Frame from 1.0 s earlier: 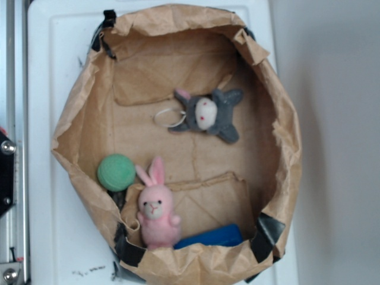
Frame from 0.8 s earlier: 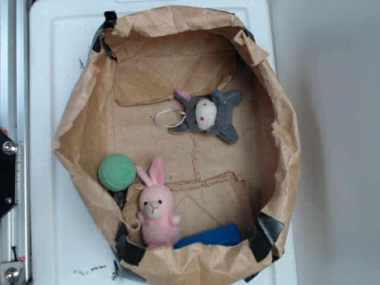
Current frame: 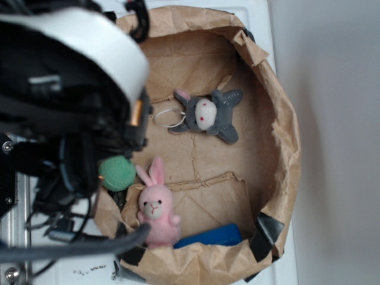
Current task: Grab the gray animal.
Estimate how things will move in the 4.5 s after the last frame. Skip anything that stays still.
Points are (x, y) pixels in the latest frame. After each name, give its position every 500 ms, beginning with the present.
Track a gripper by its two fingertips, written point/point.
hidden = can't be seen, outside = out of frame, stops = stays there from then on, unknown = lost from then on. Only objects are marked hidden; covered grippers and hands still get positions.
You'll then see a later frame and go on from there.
gray plush animal: (209, 115) (209, 115) (209, 115) (209, 115) (209, 115) (209, 115) (210, 115) (213, 114) (212, 112) (188, 118)
black robot gripper: (62, 107)/(138, 122) (125, 119)/(190, 135) (140, 107)/(205, 121) (140, 81)/(195, 93) (161, 73)/(215, 80) (194, 87)/(243, 92) (203, 104)/(243, 109) (209, 109)/(236, 112) (207, 107)/(232, 110) (182, 112)/(211, 116)

